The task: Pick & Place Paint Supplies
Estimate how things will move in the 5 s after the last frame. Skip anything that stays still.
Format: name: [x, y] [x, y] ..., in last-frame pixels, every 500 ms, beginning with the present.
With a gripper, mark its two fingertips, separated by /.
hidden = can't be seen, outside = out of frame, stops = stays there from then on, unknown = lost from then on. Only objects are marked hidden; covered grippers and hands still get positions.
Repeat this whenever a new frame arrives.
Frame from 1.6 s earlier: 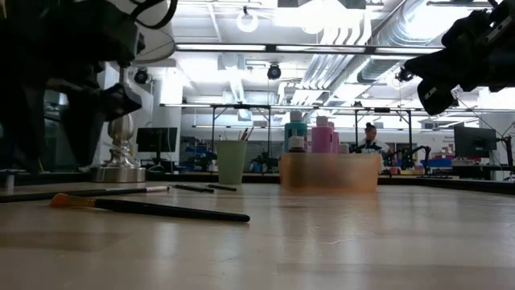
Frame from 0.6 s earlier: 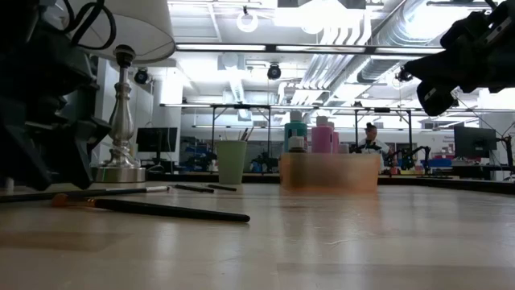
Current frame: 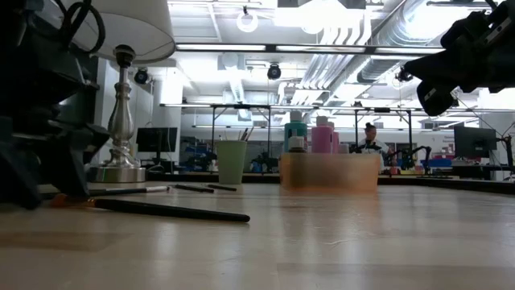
black paintbrush with orange bristles: [150, 209] [150, 209] [150, 209] [153, 208] [153, 208] [153, 208] [155, 207] [153, 198] [187, 116] [211, 101] [225, 112]
robot's left gripper: [89, 181]/[44, 179] [78, 197]/[52, 197] [61, 204]/[40, 204] [51, 206]/[36, 206] [44, 219]/outside [47, 220]/[16, 221] [35, 221]/[34, 221] [72, 169]/[72, 169] [137, 65]/[137, 65] [176, 76]/[176, 76] [196, 80]/[196, 80]

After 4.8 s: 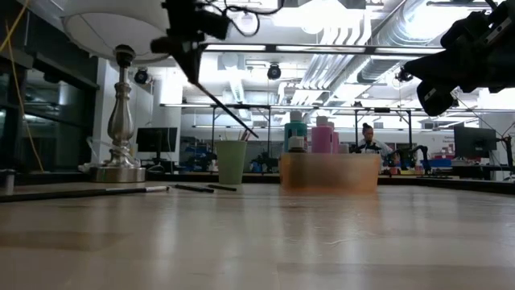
black paintbrush with orange bristles: [225, 109] [224, 118] [222, 127] [223, 149] stops
black paintbrush with wide silver ferrule: [117, 192] [117, 192] [117, 192] [117, 192] [117, 192] [117, 192] [117, 192] [117, 192] [122, 192] [129, 193] [133, 193]
robot's left gripper: [195, 82]/[195, 82] [204, 85]/[204, 85] [209, 98]/[208, 99] [213, 97]/[207, 102] [193, 82]/[198, 86] [150, 91]/[157, 92] [122, 145]/[129, 144] [124, 166]/[132, 166] [128, 181]/[135, 183] [127, 189]/[134, 191] [122, 194]/[125, 194]

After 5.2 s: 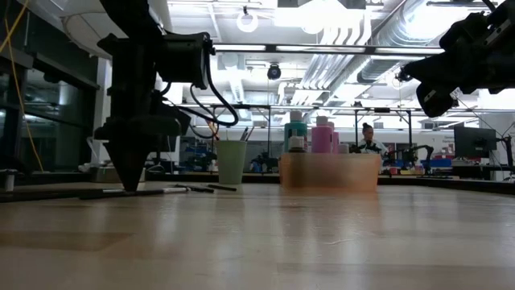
thin black paintbrush with silver ferrule: [80, 192] [129, 164] [177, 135] [218, 114] [231, 122] [233, 141] [233, 154] stops
robot's left gripper: [121, 195]/[121, 195] [156, 157]/[156, 157] [228, 83]/[228, 83] [232, 89]/[232, 89] [241, 90]/[241, 90] [237, 109]/[239, 109] [232, 97]/[240, 97] [197, 117]/[206, 112] [186, 146]/[196, 141] [186, 164]/[198, 162] [178, 185]/[191, 185]

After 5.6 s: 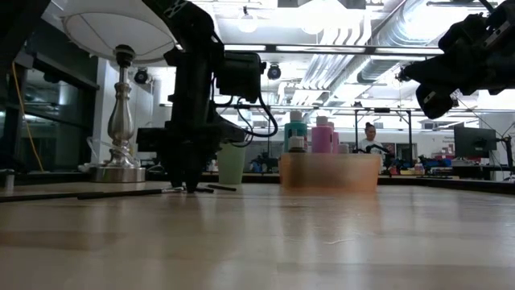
black paintbrush with wide silver ferrule: [133, 193] [132, 193] [150, 173] [204, 104] [214, 110] [223, 117] [233, 123] [235, 154] stops
robot's left gripper: [179, 190]/[192, 191] [182, 191]/[184, 191] [195, 160]/[195, 160] [223, 79]/[223, 79] [238, 81]/[238, 81] [237, 79]/[237, 79] [240, 95]/[241, 95] [237, 95]/[243, 94] [181, 112]/[187, 109] [108, 101]/[117, 95] outside

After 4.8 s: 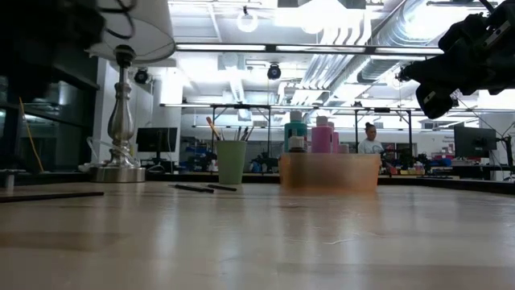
long black paintbrush: [32, 197] [32, 197] [32, 197] [32, 197] [32, 197] [32, 197] [33, 197] hidden hidden hidden [227, 81]
robot's left gripper: [39, 89]/[51, 83] outside outside outside outside outside outside outside [48, 35]/[48, 35] [182, 52]/[182, 52] [237, 53]/[237, 53]

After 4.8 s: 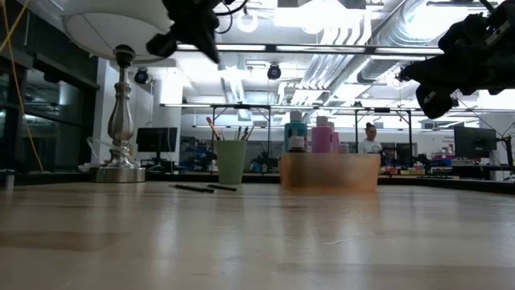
long black paintbrush: [223, 82] [233, 78] [243, 74] [253, 70] [270, 74] [254, 87] [238, 99] [238, 113] [238, 127] [238, 136] [236, 140]
robot's left gripper: [218, 60]/[218, 60] [252, 46]/[252, 46] [252, 53]/[252, 53] [255, 50]/[255, 50] [273, 48]/[273, 48] [265, 46]/[265, 46] [248, 69]/[248, 69] [242, 82]/[242, 82] [247, 95]/[247, 95] [245, 103]/[246, 97] [241, 101]/[242, 87]

